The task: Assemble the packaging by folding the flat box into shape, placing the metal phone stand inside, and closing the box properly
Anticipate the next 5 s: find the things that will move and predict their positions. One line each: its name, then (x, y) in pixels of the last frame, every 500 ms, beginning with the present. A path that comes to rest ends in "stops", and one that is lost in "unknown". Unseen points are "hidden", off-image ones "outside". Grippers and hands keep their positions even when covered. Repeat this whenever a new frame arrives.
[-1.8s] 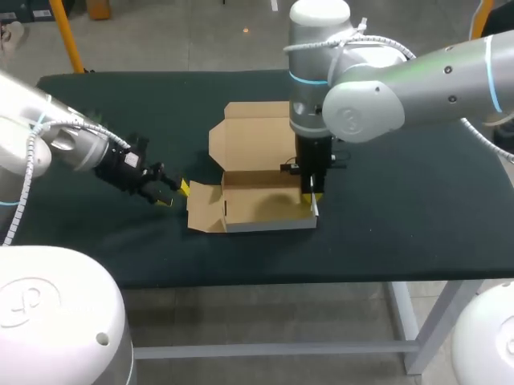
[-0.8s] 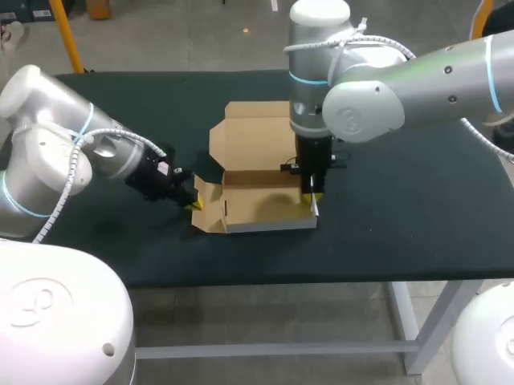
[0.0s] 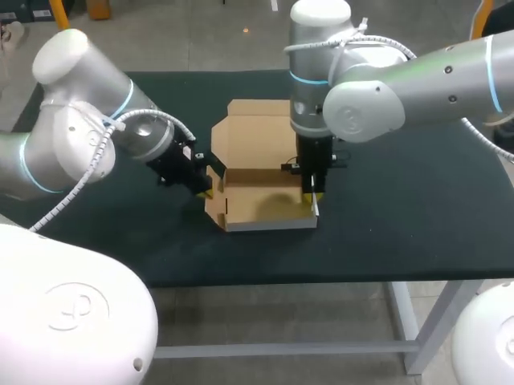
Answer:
robot's left gripper: (208, 191) (213, 187) (178, 189) (161, 196) (170, 204) (184, 207) (192, 201) (202, 195) (208, 195) (209, 197) (212, 199)

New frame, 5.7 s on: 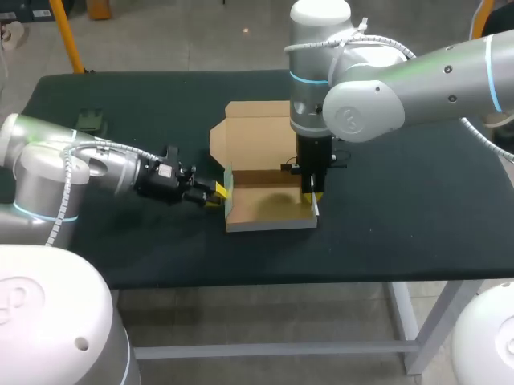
robot's right gripper: (315, 197) (315, 197) (315, 197) (315, 197) (315, 197) (315, 197) (315, 197) (315, 197) (315, 197) (316, 191) (326, 186)

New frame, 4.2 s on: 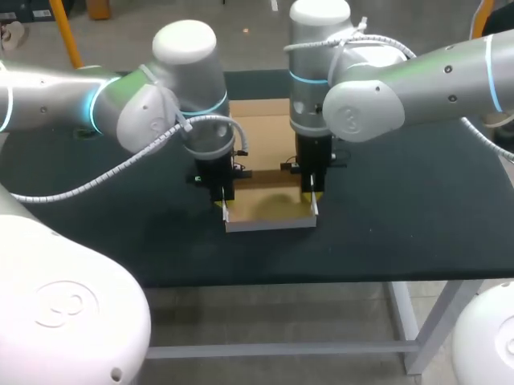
cardboard box: (266, 166) (265, 165) (265, 164) (264, 164) (261, 164) (258, 164) (255, 164) stops
robot's left gripper: (224, 201) (223, 201) (224, 201) (223, 202) (219, 201) (215, 200) (212, 200) (209, 199) (204, 198) (207, 200) (210, 199)
robot's right gripper: (315, 196) (321, 189) (334, 182) (345, 180) (374, 187) (404, 206) (411, 215) stops

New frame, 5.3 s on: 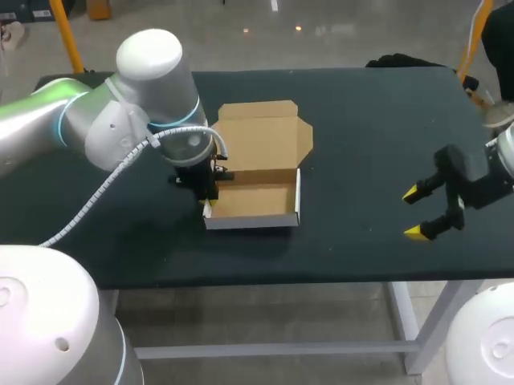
robot's left gripper: (209, 200) (209, 201) (208, 199) (204, 192) (188, 200) (163, 209) (142, 214) (125, 209) (118, 202) (113, 197) (114, 190)
robot's right gripper: (411, 214) (412, 213) (412, 213) (412, 213) (412, 213) (414, 207) (428, 202) (442, 189) (450, 179) (455, 177) (460, 175)

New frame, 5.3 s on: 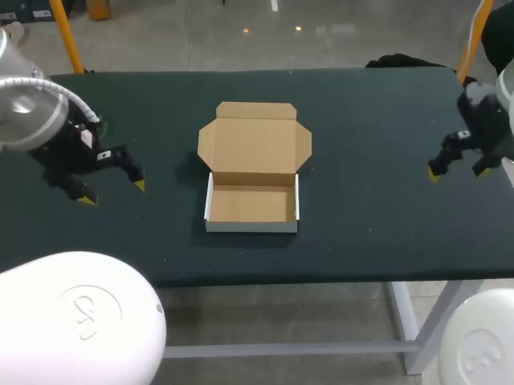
robot's left gripper: (114, 189) (116, 188) (117, 188) (110, 187) (104, 182) (99, 180) (100, 178) (102, 180) (98, 180) (84, 177) (83, 172)

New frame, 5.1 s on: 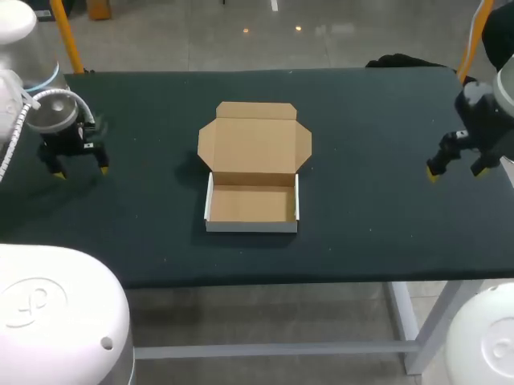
robot's left gripper: (83, 170) (81, 165) (78, 160) (79, 158) (78, 154) (77, 151) (76, 147) (77, 142) (79, 137) (81, 132) (82, 128)

